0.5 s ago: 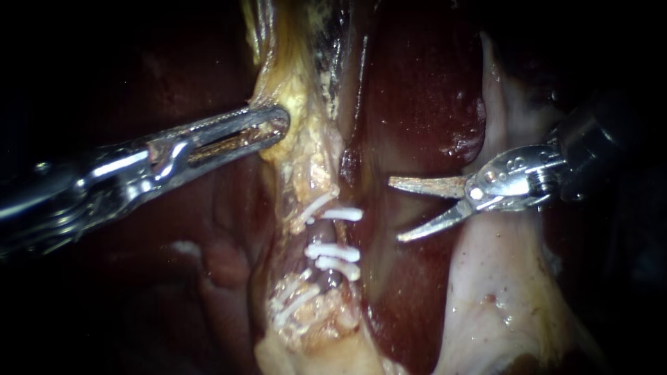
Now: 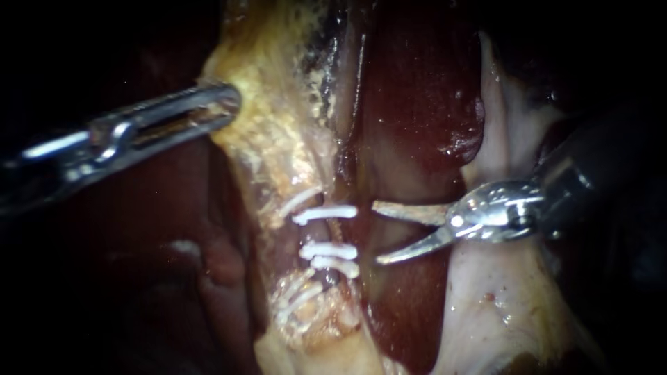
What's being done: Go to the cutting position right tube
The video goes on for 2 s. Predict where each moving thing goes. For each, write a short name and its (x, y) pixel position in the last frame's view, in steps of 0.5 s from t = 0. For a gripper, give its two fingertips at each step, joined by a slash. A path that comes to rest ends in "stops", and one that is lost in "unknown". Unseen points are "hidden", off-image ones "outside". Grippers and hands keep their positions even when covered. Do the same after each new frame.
yellowish gallbladder tissue: (275, 96) (252, 95) (229, 94) stops
left gripper: (237, 95)/(235, 112) (202, 91)/(200, 110) (167, 87)/(166, 107) stops
right gripper: (373, 205)/(377, 260) (344, 216)/(348, 263) (315, 226)/(318, 266) (310, 231)/(299, 269) (279, 235)/(289, 274)

